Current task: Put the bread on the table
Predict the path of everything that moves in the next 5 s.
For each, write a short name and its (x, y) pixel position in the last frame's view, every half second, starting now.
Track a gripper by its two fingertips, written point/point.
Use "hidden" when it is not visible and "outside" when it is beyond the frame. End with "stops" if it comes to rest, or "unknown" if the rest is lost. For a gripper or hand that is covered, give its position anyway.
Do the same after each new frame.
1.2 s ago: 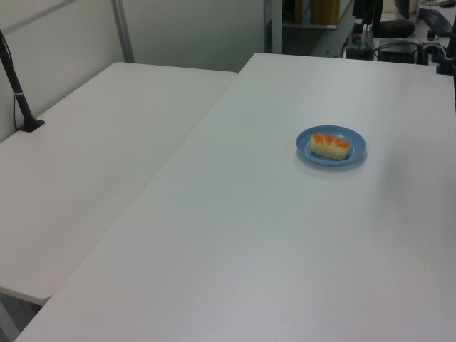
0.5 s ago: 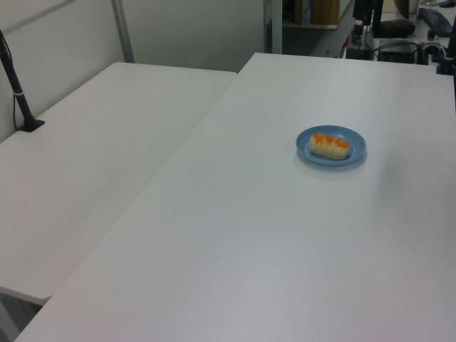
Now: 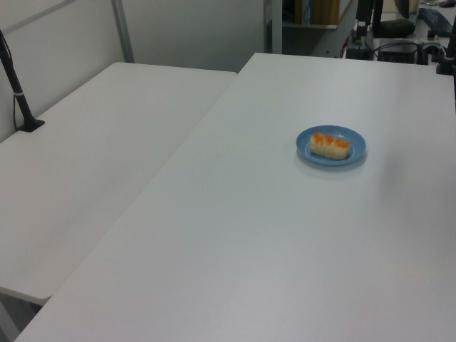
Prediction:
small bread loaf with orange top: (330, 146) (330, 146) (330, 146) (330, 146) (330, 144) (328, 135) (307, 163) (292, 193) (289, 202) stops
gripper: (366, 26)/(361, 37) (355, 53)/(352, 66) (340, 104)/(330, 118) (341, 126)/(328, 140) (337, 138)/(329, 149) (332, 133)/(329, 138) (308, 148)/(304, 154) (295, 194)/(291, 201) (295, 186)/(285, 205) (304, 134)/(291, 151) (346, 47)/(330, 59)

